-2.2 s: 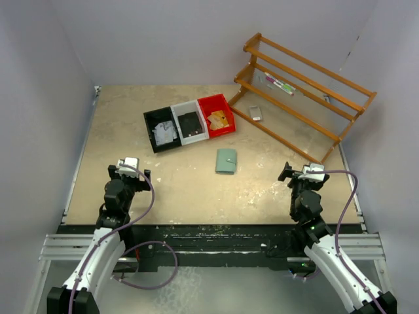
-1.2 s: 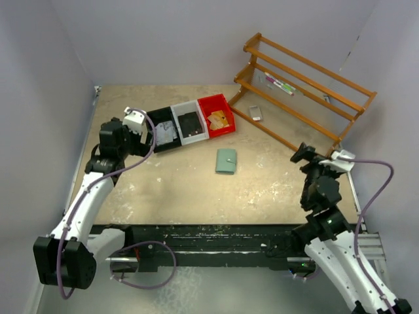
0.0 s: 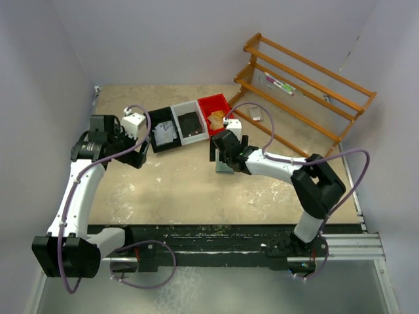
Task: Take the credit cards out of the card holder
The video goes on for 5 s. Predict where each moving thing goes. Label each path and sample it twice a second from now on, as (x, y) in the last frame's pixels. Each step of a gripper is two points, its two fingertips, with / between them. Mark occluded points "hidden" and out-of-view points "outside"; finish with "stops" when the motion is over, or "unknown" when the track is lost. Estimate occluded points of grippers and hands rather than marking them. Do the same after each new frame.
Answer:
green card holder: (226, 162) (226, 162) (225, 161) (212, 153) (188, 146) (172, 145) (165, 145) (162, 148) (157, 151) stops
robot's left gripper: (123, 148)/(145, 159) (124, 146)/(146, 158) (124, 145)/(146, 157) (128, 145)/(150, 156) (143, 139)/(161, 146) (153, 137)/(166, 140) (159, 140)/(161, 141) (155, 143)/(157, 143) (150, 142)/(153, 143) stops
robot's right gripper: (215, 153)/(237, 153) (214, 163)/(235, 162) (214, 164)/(231, 163) (208, 158)/(223, 154) (180, 154)/(194, 146) (166, 156)/(180, 146) (160, 158)/(175, 146) (166, 151)/(184, 141) (157, 153)/(170, 147) (159, 147)/(167, 144) (159, 147)/(165, 145)

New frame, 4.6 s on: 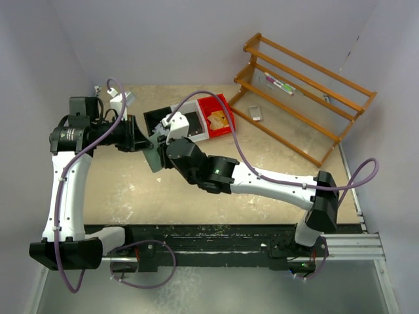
green card holder: (156, 152) (156, 152) (157, 153) (158, 153) (160, 153) (163, 154) (164, 153) (177, 157) (189, 160) (168, 171) (161, 170)
robot's left gripper: (150, 144)/(152, 144) (149, 144)/(152, 145) (148, 144)/(151, 144) (149, 143)/(152, 144) (153, 143)/(155, 144) (155, 143)/(157, 145) (155, 143)/(157, 145) (155, 144)/(157, 146) (151, 142)/(161, 149) (149, 147)/(160, 160) (144, 153)/(158, 170)
robot's right gripper: (159, 147)/(166, 144) (159, 148)/(164, 146) (163, 147)/(163, 147) (178, 146)/(179, 146) (172, 158)/(188, 147) (172, 159)/(180, 151) (176, 154)/(179, 152) (182, 146)/(182, 145) (181, 145)/(181, 145) (170, 149)/(171, 149) (164, 138)/(164, 138)

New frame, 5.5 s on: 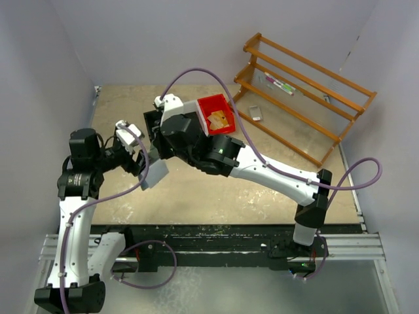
green card holder: (155, 169) (156, 163) (158, 157) (159, 153) (161, 157) (163, 164) (164, 162) (164, 156) (164, 149) stops
robot's left gripper: (138, 141)/(153, 158) (150, 153)/(155, 161) (155, 153)/(156, 154) (161, 151)/(162, 152) (162, 151)/(163, 158) (160, 150)/(161, 153) (161, 154)/(161, 155) (163, 139)/(163, 139) (163, 136)/(163, 136) stops
robot's right gripper: (156, 140)/(156, 140) (154, 140)/(154, 140) (151, 145)/(153, 144) (173, 143)/(187, 131) (162, 149)/(162, 149) (164, 156)/(164, 156) (161, 162)/(163, 156) (183, 184)/(181, 173) (179, 170)/(181, 165) (179, 167)/(182, 159) (182, 170)/(184, 164)

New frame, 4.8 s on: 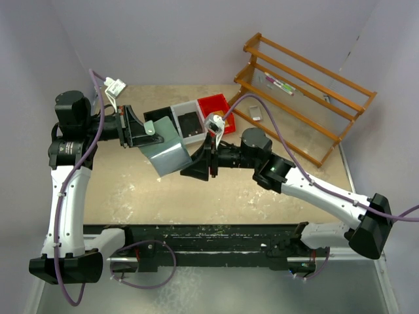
green card holder: (164, 147) (163, 145) (162, 141) (162, 138) (161, 137) (162, 147) (162, 151) (167, 162) (174, 168) stops
gold credit card: hidden hidden hidden hidden hidden (159, 148) (159, 152) (160, 156) (166, 163) (161, 165) (161, 164)
robot's left gripper: (163, 135)/(163, 136) (163, 135)/(163, 135) (163, 133)/(163, 133) (162, 132)/(162, 132) (162, 134)/(162, 134) (163, 138)/(163, 138) (162, 141)/(162, 142) (160, 130)/(162, 135) (154, 140)/(161, 154) (150, 148)/(159, 163) (151, 150)/(161, 166)
robot's right gripper: (180, 171)/(183, 164) (182, 164)/(183, 161) (174, 164)/(177, 159) (169, 155)/(176, 146) (165, 158)/(177, 144) (168, 143)/(182, 130) (166, 148)/(172, 139) (171, 149)/(171, 148) (174, 158)/(174, 158) (167, 161)/(167, 161) (166, 157)/(166, 157)

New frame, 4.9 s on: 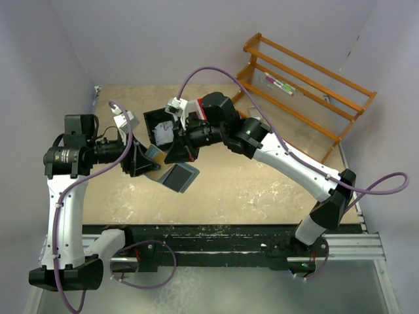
green card holder: (170, 169) (173, 162) (174, 157) (171, 157) (172, 157) (172, 150) (171, 147) (169, 143) (166, 138) (167, 139) (168, 146)
gold credit card: (160, 166) (164, 158) (166, 154) (166, 153) (165, 153) (164, 143) (162, 140) (159, 136) (156, 130) (155, 132) (157, 144)
robot's left gripper: (154, 153)/(160, 165) (152, 149)/(163, 162) (163, 153)/(164, 156) (165, 152)/(165, 153) (165, 151)/(165, 151) (164, 153)/(166, 157) (165, 158)/(166, 158) (161, 148)/(161, 149) stops
robot's right gripper: (165, 160)/(165, 160) (175, 146)/(175, 145) (172, 149)/(172, 149) (175, 155)/(177, 148) (174, 155)/(173, 152) (169, 147)/(169, 146) (170, 148)/(171, 146) (192, 127)/(199, 123) (178, 122)/(187, 116) (175, 136)/(174, 132) (176, 139)/(176, 139)

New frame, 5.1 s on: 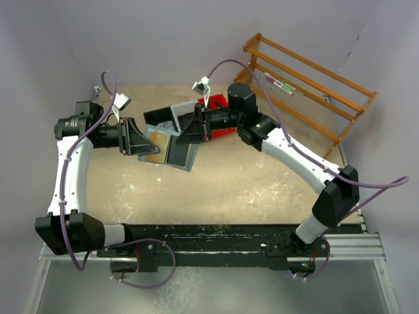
green card holder: (169, 148) (169, 149) (168, 146) (168, 137) (167, 136) (166, 139) (164, 143) stops
gold credit card: (157, 147) (158, 148) (158, 147) (157, 138) (156, 137) (156, 140) (155, 144) (157, 146) stops
robot's left gripper: (160, 147)/(160, 148) (160, 149)/(160, 149) (160, 147)/(160, 147) (158, 135)/(158, 136) (159, 135)/(158, 136) (158, 141)/(158, 142) (158, 144)/(158, 145) stops
robot's right gripper: (177, 140)/(177, 139) (178, 142)/(180, 138) (197, 118)/(207, 110) (183, 144)/(187, 136) (166, 147)/(170, 143) (161, 148)/(162, 147) (163, 152)/(163, 152) (165, 153)/(165, 153) (166, 152)/(167, 152) stops

